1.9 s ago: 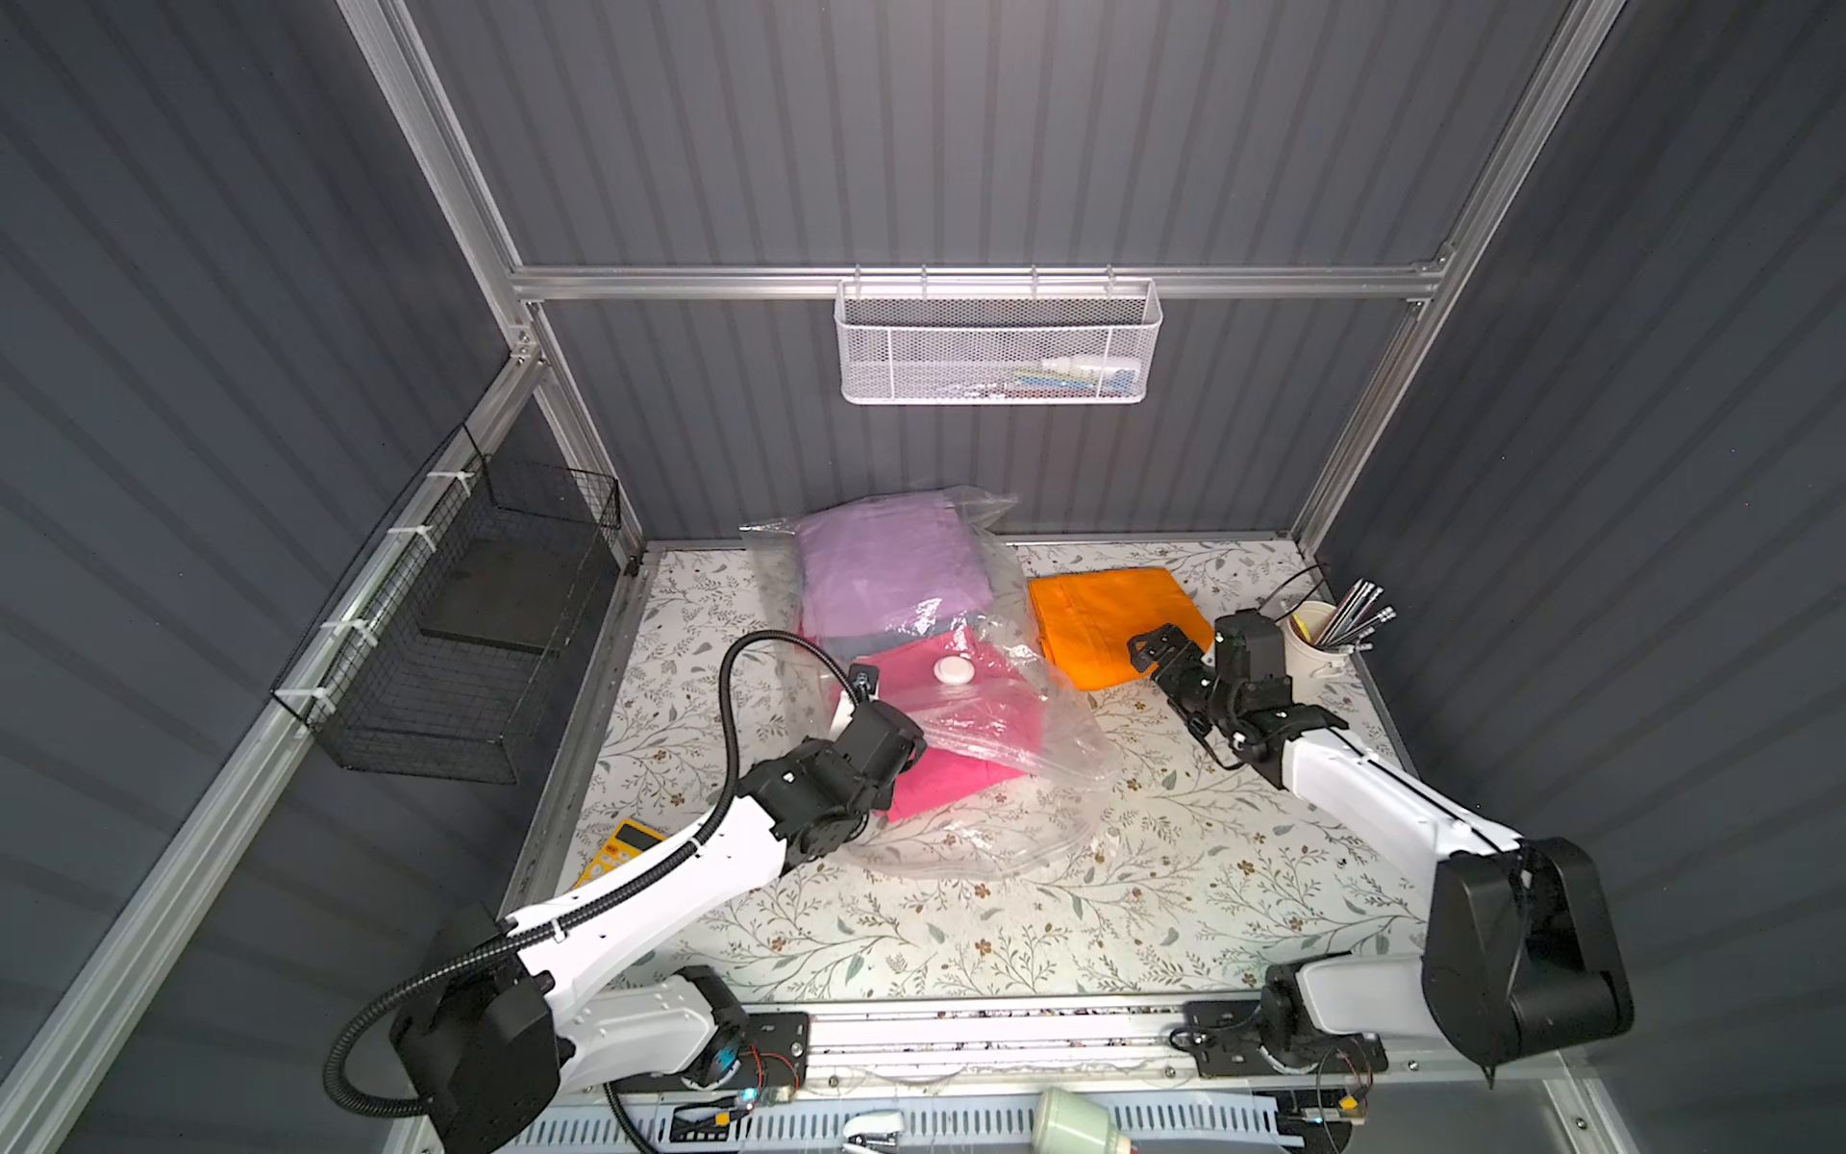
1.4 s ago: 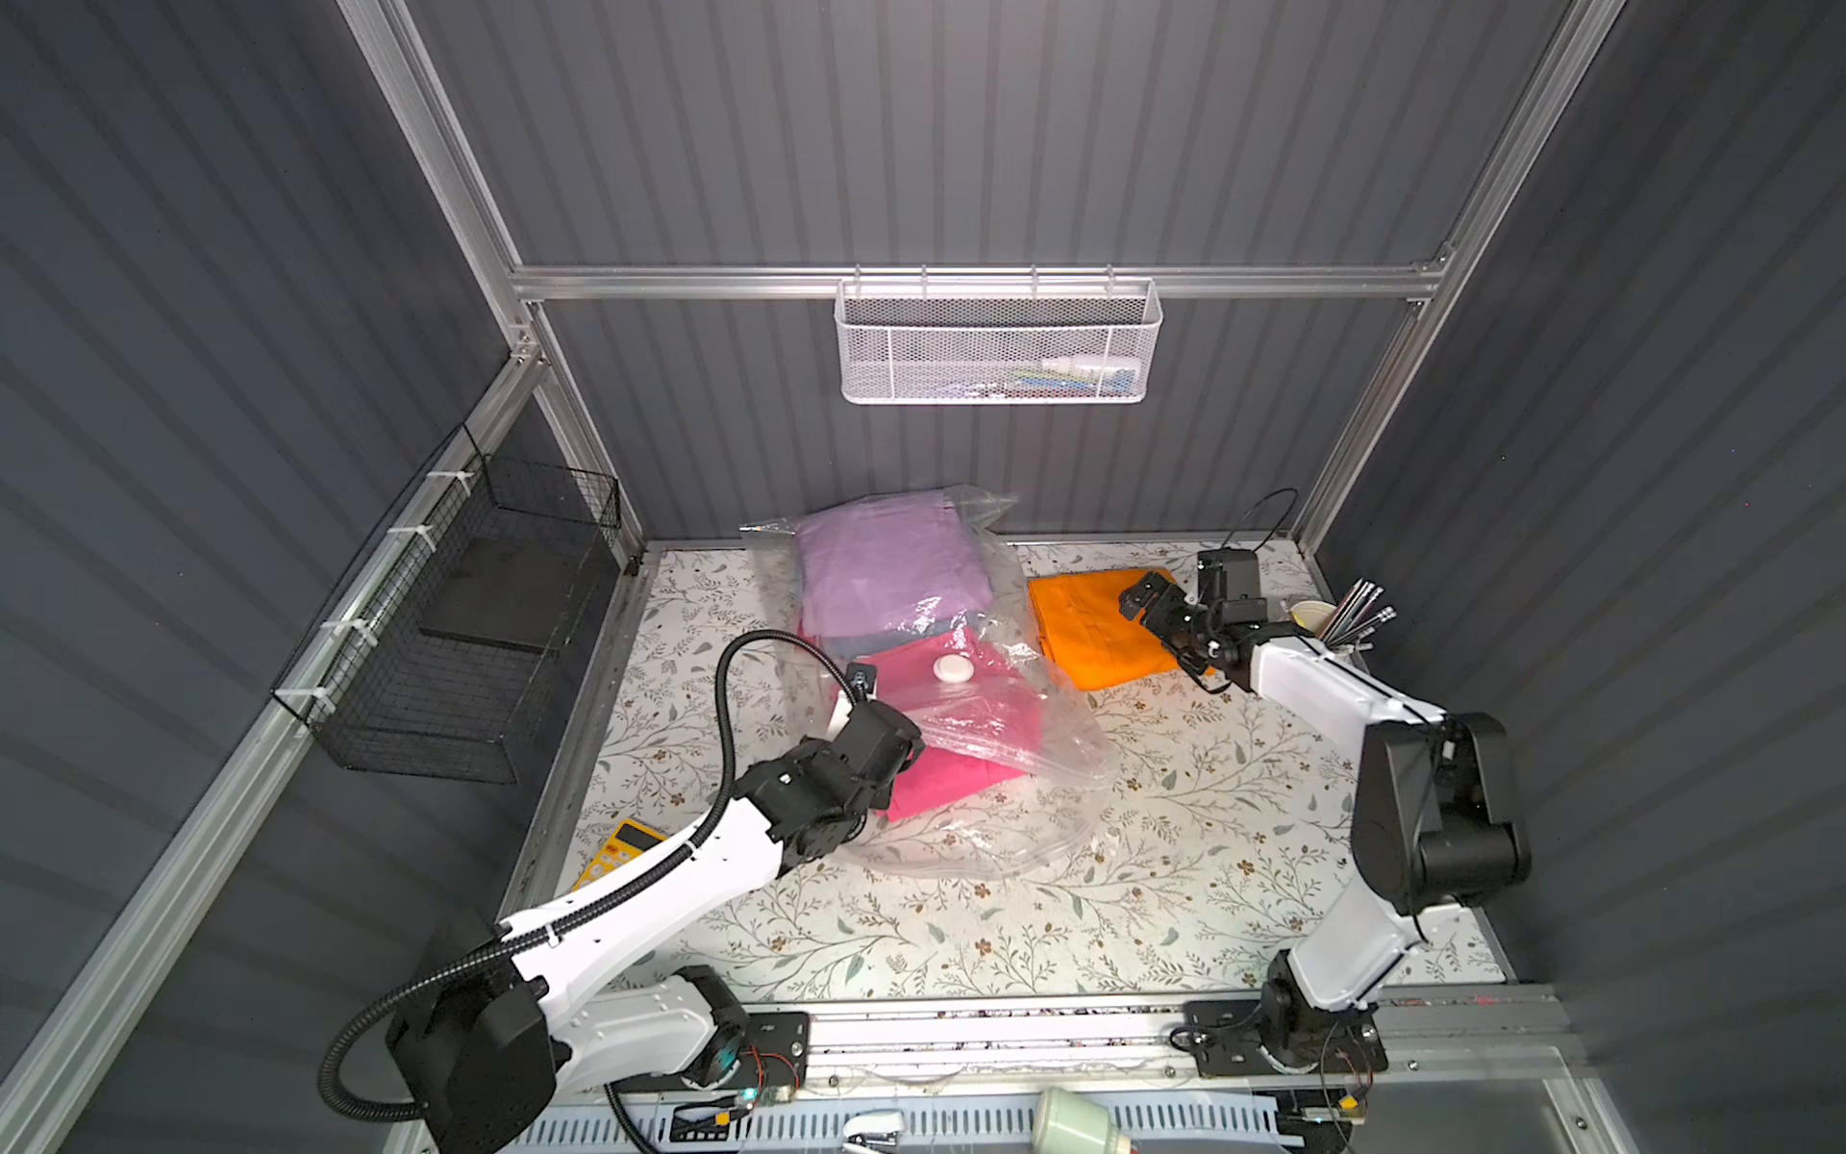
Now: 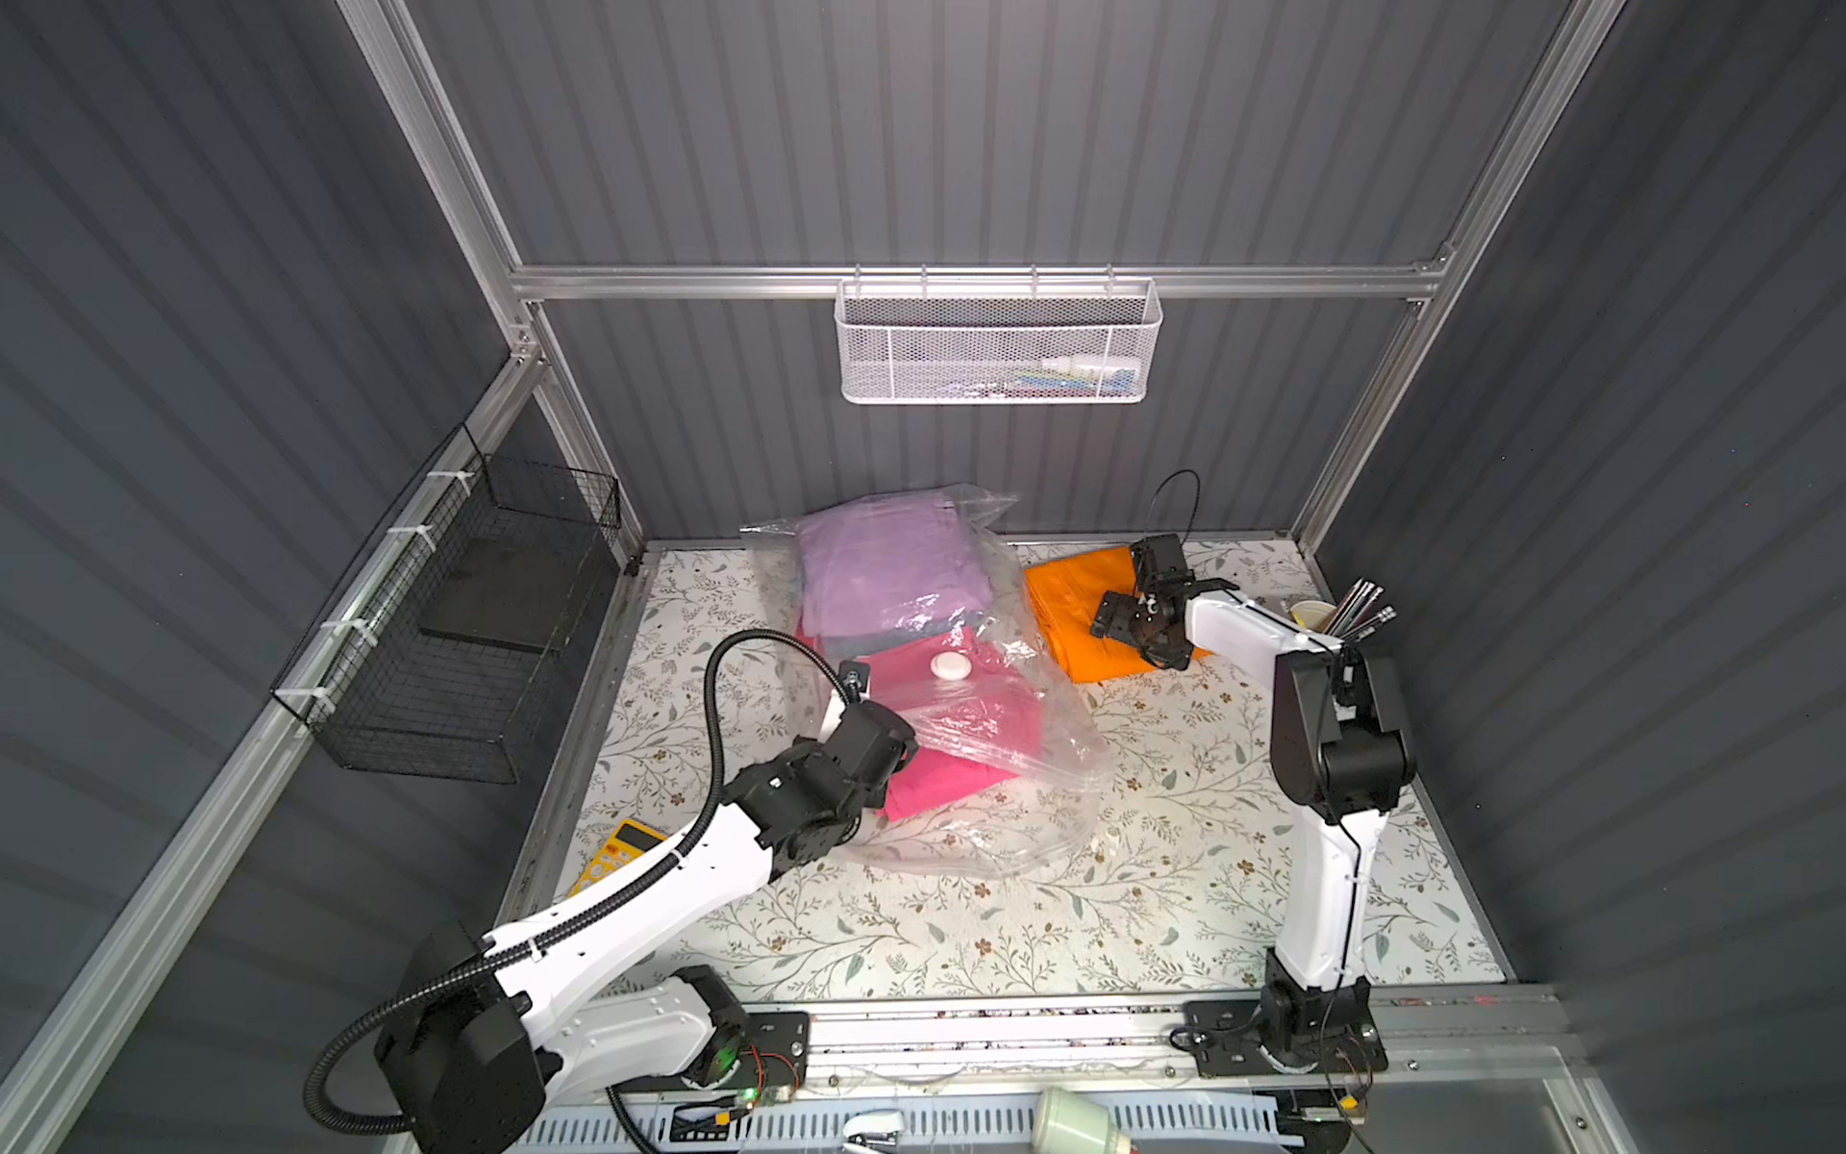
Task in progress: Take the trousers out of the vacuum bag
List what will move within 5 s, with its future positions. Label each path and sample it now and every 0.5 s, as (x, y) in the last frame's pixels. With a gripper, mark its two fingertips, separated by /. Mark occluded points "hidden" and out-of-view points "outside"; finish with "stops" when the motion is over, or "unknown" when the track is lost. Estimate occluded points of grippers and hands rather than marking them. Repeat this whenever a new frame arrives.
robot's left gripper: (846, 743)/(847, 743) (856, 743)/(857, 743) (868, 739)/(869, 739) (876, 743)/(877, 743) (883, 732)/(884, 733) (883, 734)/(884, 735) (884, 735)/(885, 735) (891, 724)/(892, 724) stops
robot's right gripper: (1099, 627)/(1158, 651) (1130, 617)/(1182, 649) (1117, 667)/(1160, 698) (1044, 726)/(1093, 741) (960, 792)/(1014, 811) (946, 788)/(995, 819) (943, 769)/(978, 801) (941, 767)/(979, 799) (928, 798)/(970, 828) (928, 760)/(969, 796) (941, 766)/(952, 776)

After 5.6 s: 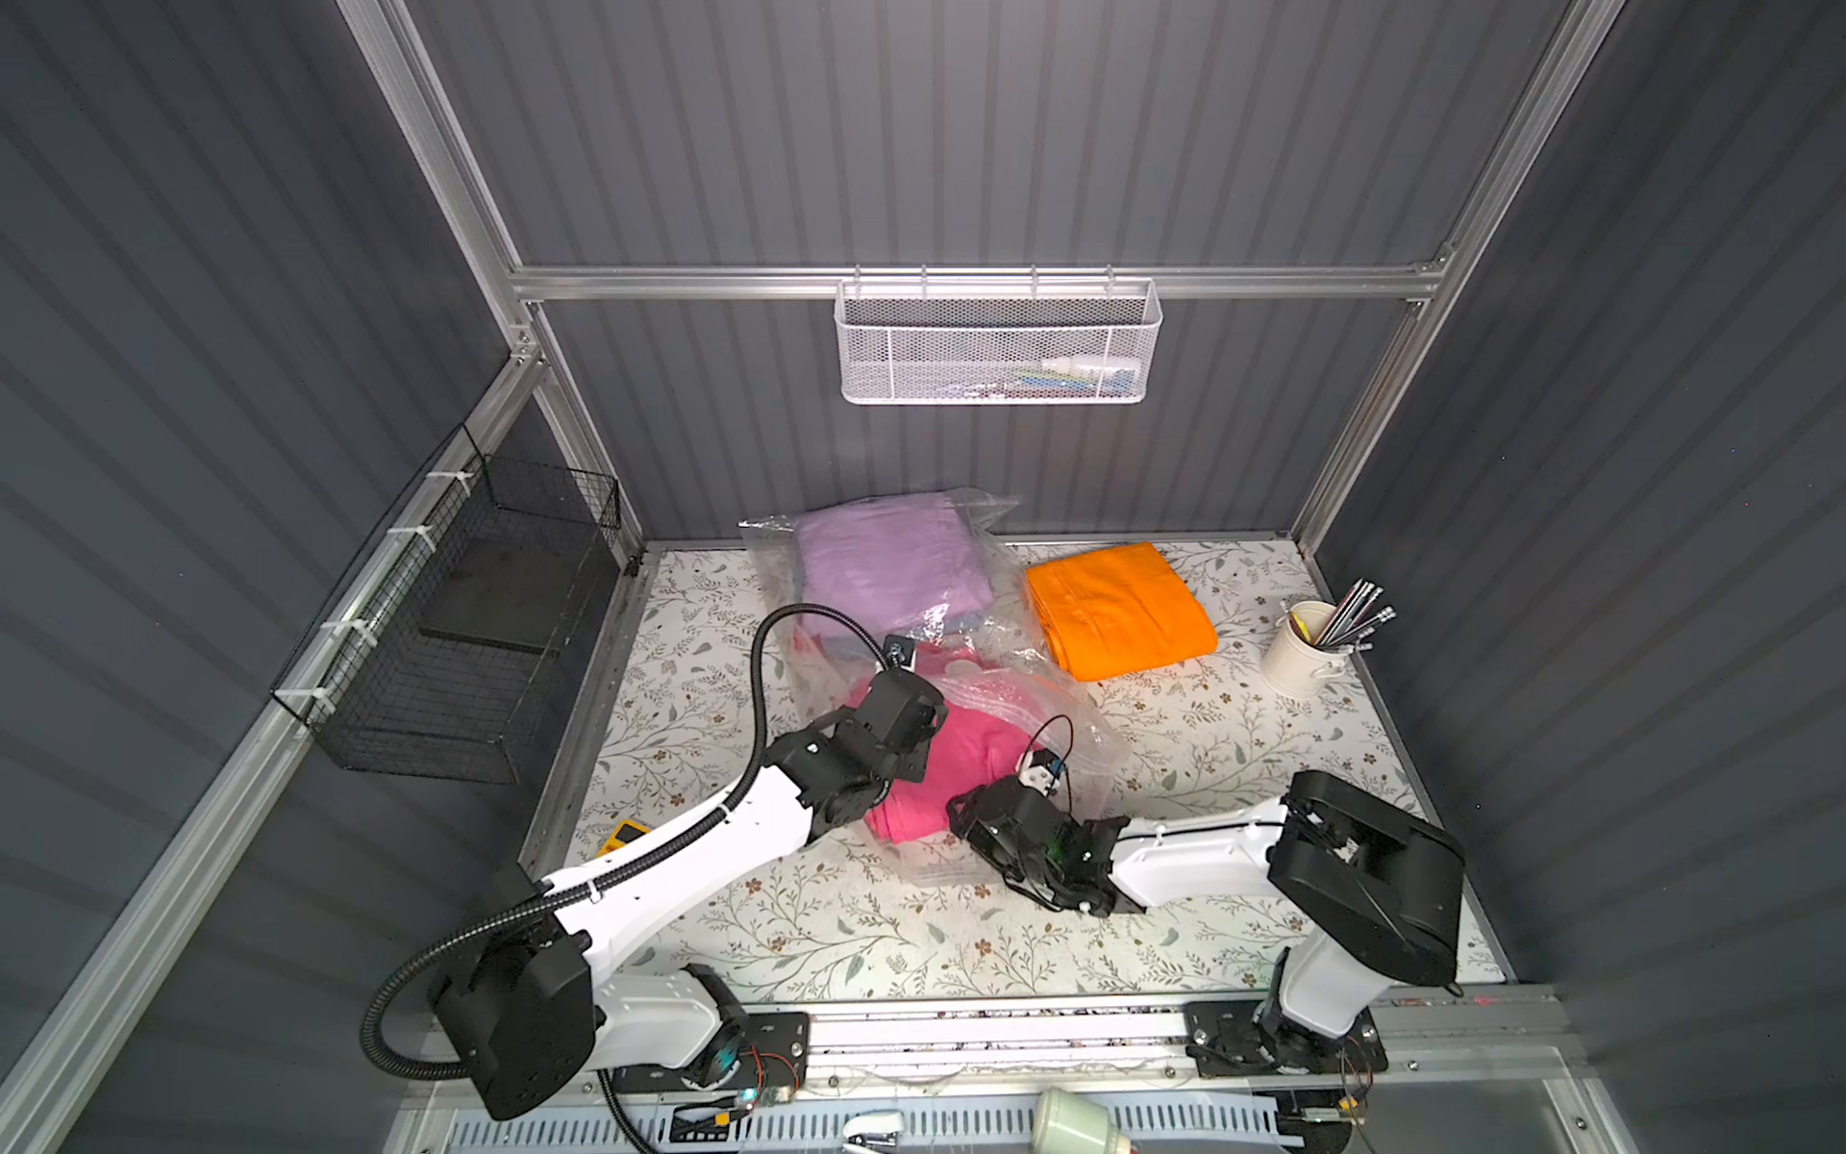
pink folded trousers: (943, 750) (940, 750) (943, 767) (943, 766) (943, 765) (945, 769) (948, 779) (958, 780) (963, 788) (963, 802) (986, 784)
robot's right gripper: (949, 803)/(977, 828) (944, 779)/(968, 805) (955, 801)/(969, 816) (950, 786)/(969, 807) (958, 786)/(969, 796) (958, 780)/(968, 790) (969, 791)/(980, 800) (982, 778)/(993, 786) (972, 793)/(983, 801) (983, 795)/(995, 802) (993, 769)/(1006, 775)

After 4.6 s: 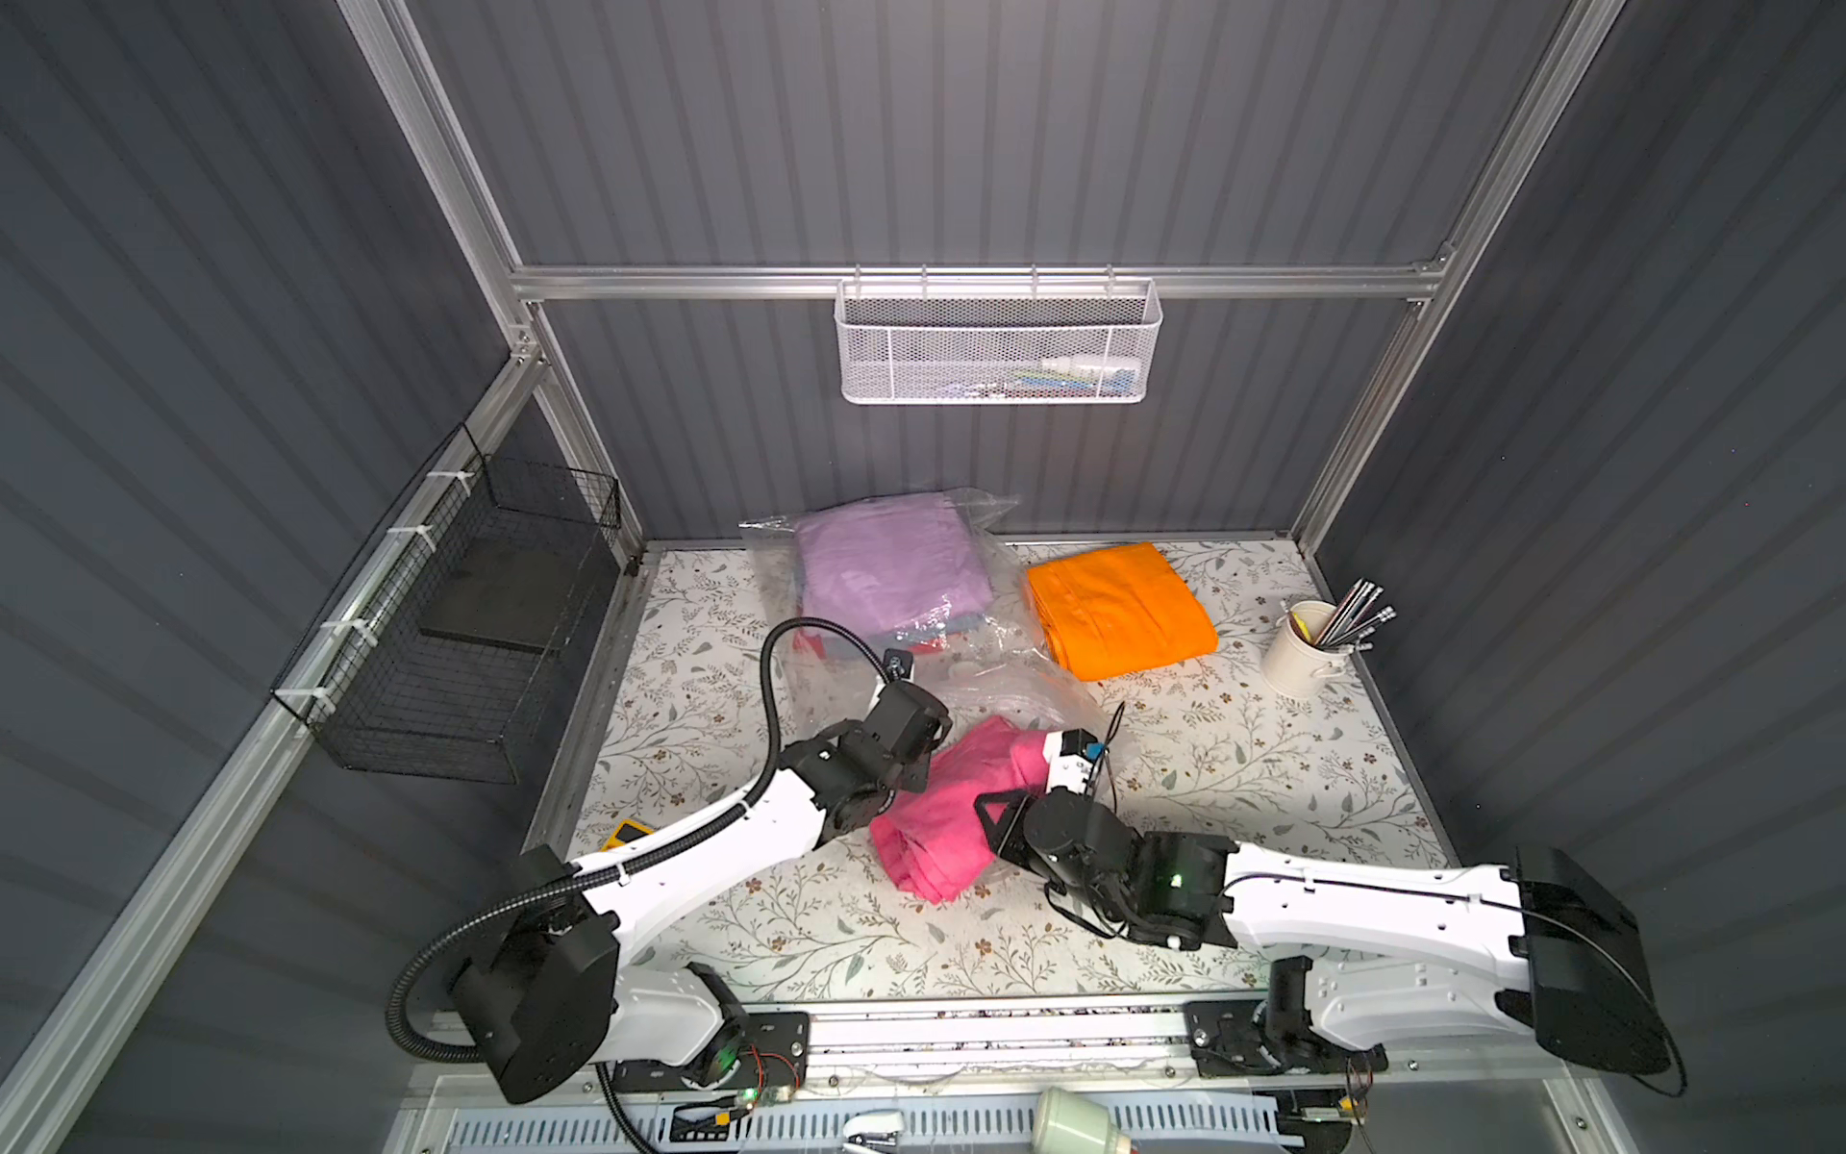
pink folded trousers: (963, 805) (992, 779) (1050, 724) (1143, 701) (1236, 678) (1292, 666) (1243, 651) (1197, 629) (1165, 579) (1143, 521) (1129, 527)
robot's right gripper: (978, 799)/(990, 806) (999, 764)/(1011, 770) (1054, 705)/(1067, 709) (1183, 628)/(1197, 634) (1236, 636)/(1249, 645) (1291, 643)/(1305, 651) (1226, 649)/(1241, 657) (1207, 604)/(1220, 614) (1174, 544)/(1186, 553) (1152, 494)/(1163, 504) (1132, 462)/(1142, 471)

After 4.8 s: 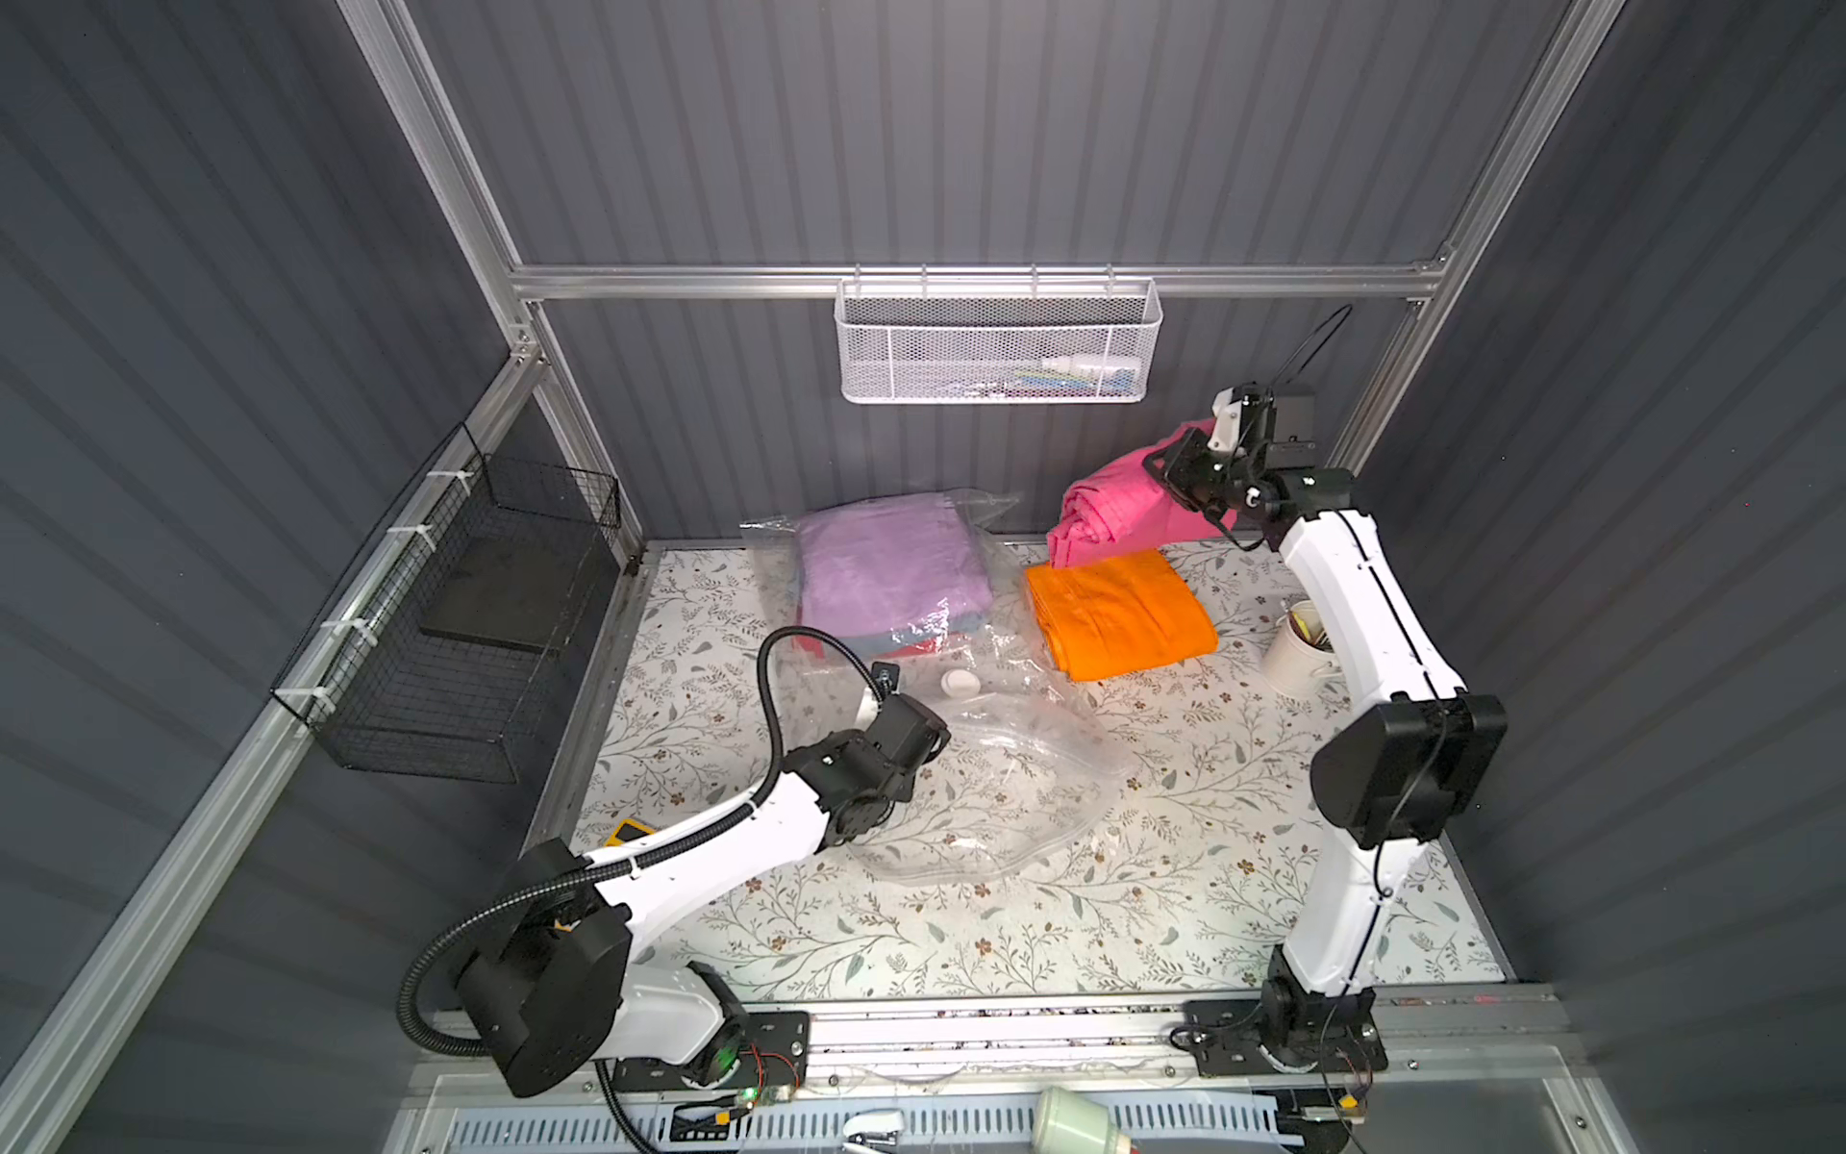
pink folded trousers: (1136, 502) (1118, 564) (1111, 590) (1106, 578) (1096, 577) (1104, 594) (1113, 603) stops
robot's right gripper: (1142, 461)/(1152, 471) (1122, 546)/(1132, 555) (1127, 579)/(1136, 588) (1121, 477)/(1130, 486) (1116, 563)/(1125, 572) (1107, 600)/(1137, 634) (1129, 613)/(1173, 656) (1102, 547)/(1150, 579) (1093, 588)/(1136, 624) (1060, 574)/(1103, 606) (1071, 566)/(1115, 599)

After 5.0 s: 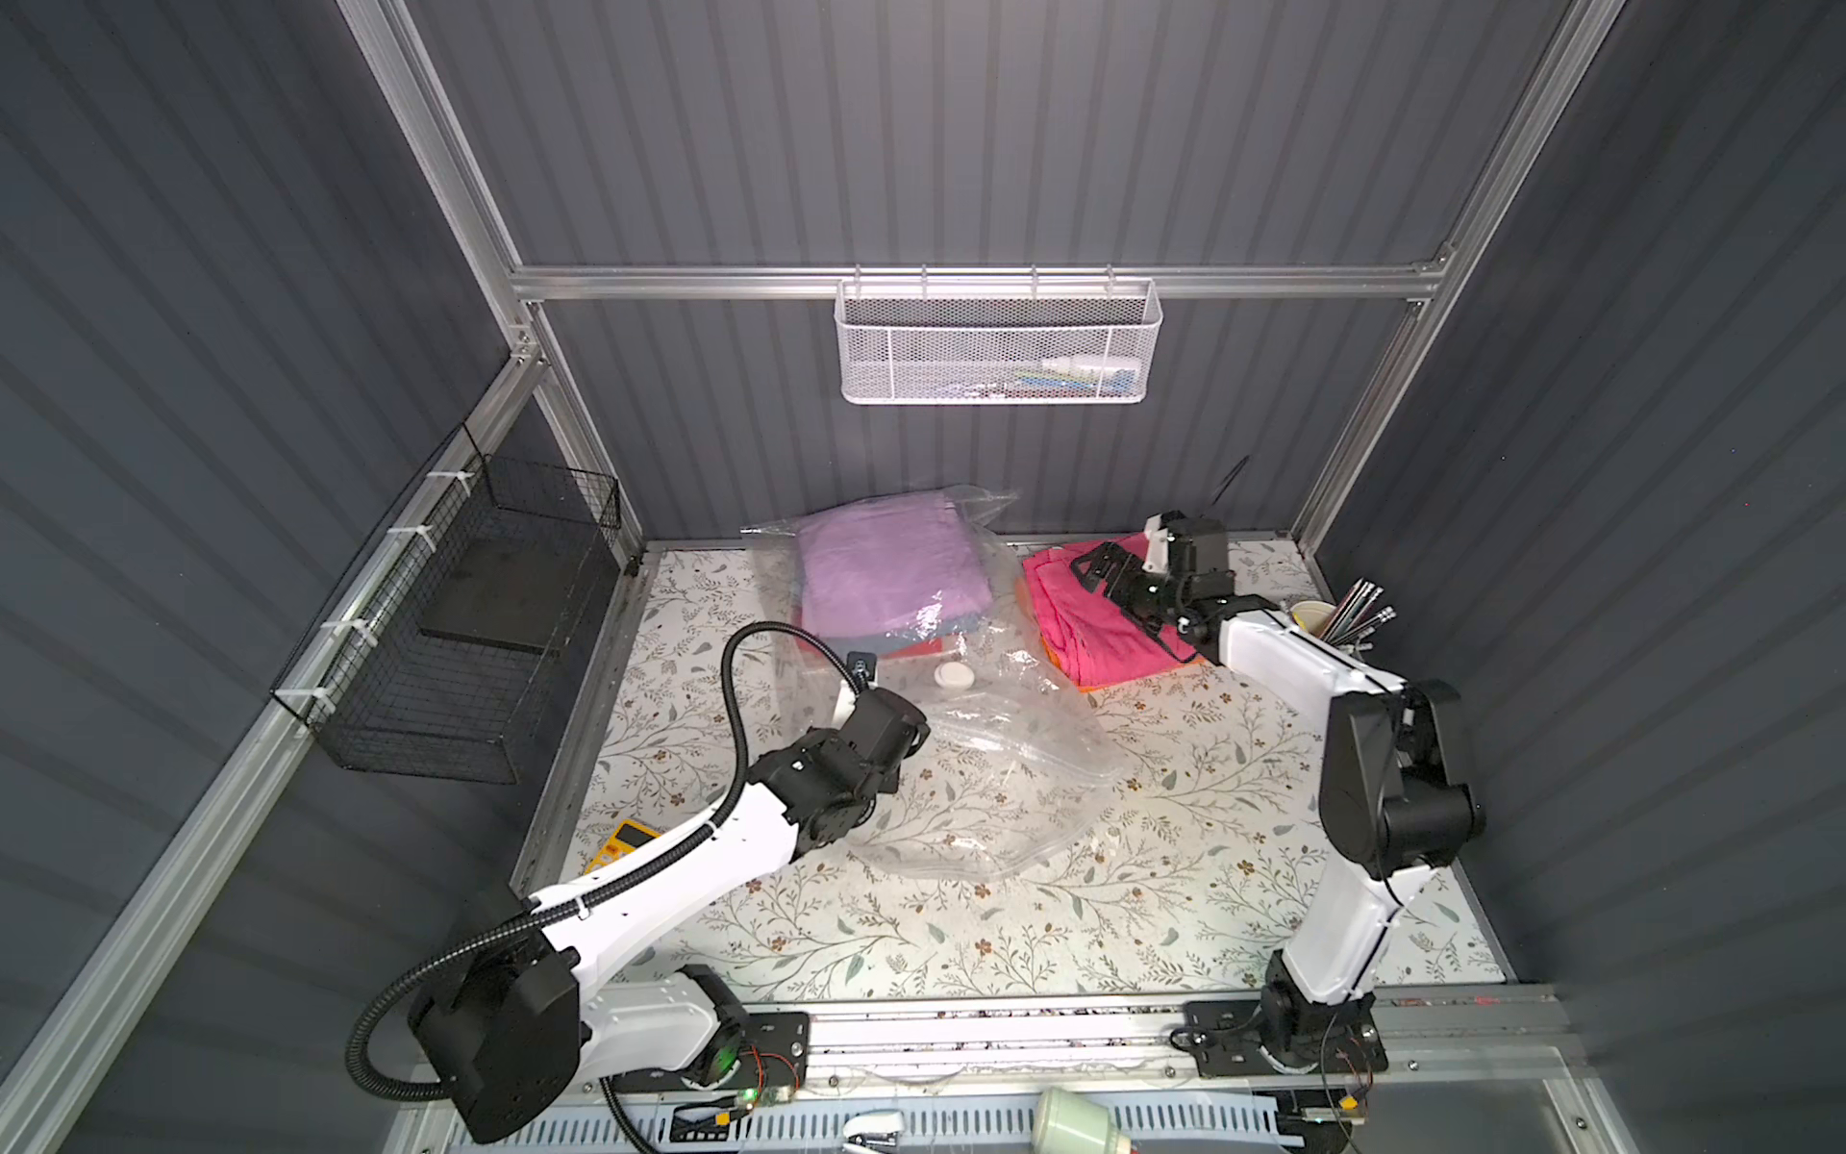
robot's left gripper: (857, 734)/(858, 734) (862, 727)/(863, 727) (869, 719)/(871, 719) (876, 718)/(877, 718) (882, 712)/(883, 712) (893, 699)/(894, 700) (897, 695)/(898, 695) (905, 691)/(906, 691) (903, 687)/(904, 687) stops
robot's right gripper: (1071, 566)/(1115, 599) (1117, 590)/(1157, 629) (1077, 600)/(1125, 624) (999, 708)/(1054, 714) (961, 781)/(1019, 788) (951, 787)/(1012, 796) (926, 797)/(984, 814) (898, 770)/(954, 792) (888, 728)/(942, 757) (871, 735)/(924, 763) (881, 649)/(927, 682)

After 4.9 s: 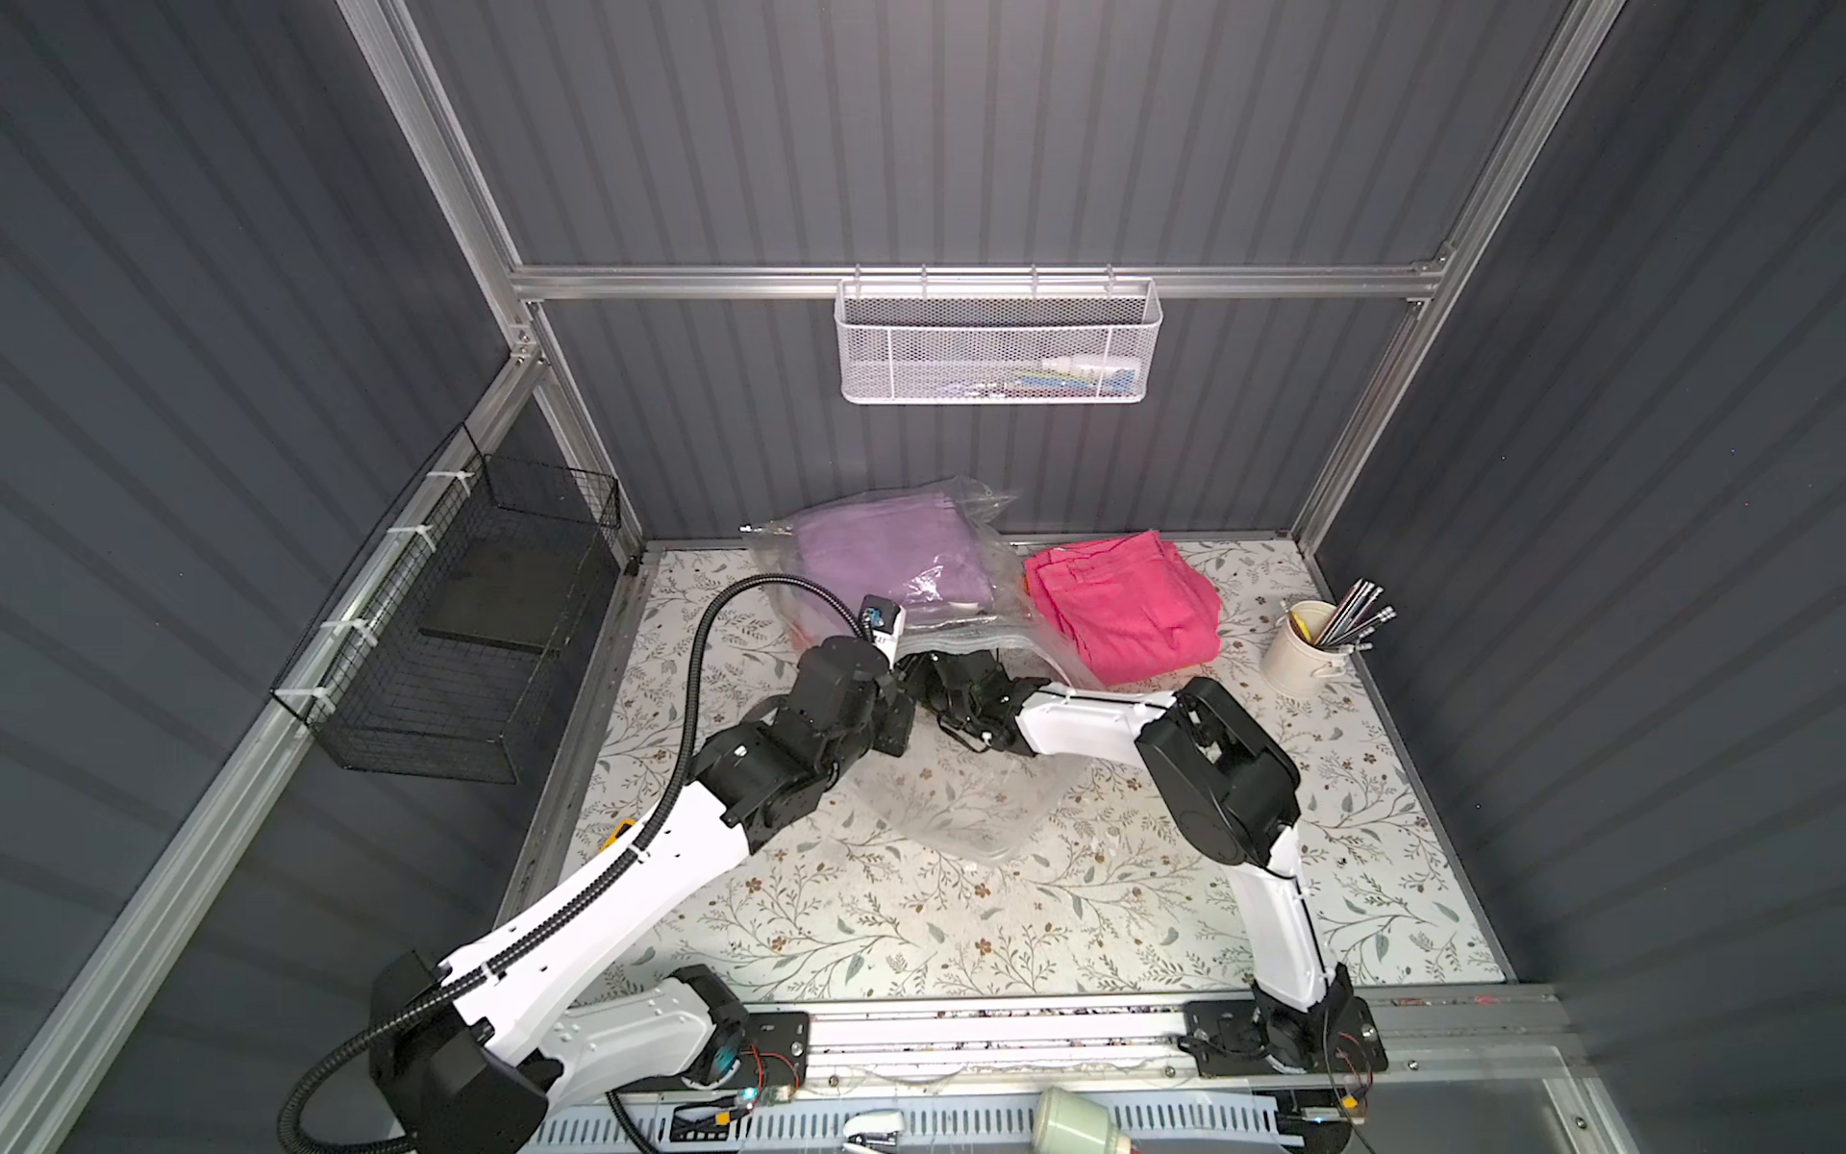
robot's right gripper: (880, 658)/(926, 691) (876, 651)/(922, 684) (893, 615)/(929, 648) (891, 618)/(924, 653) (898, 620)/(913, 635) (903, 602)/(919, 615) (894, 643)/(924, 668) (912, 630)/(936, 656) (918, 638)/(921, 642) (911, 631)/(913, 633) (912, 673)/(915, 675)

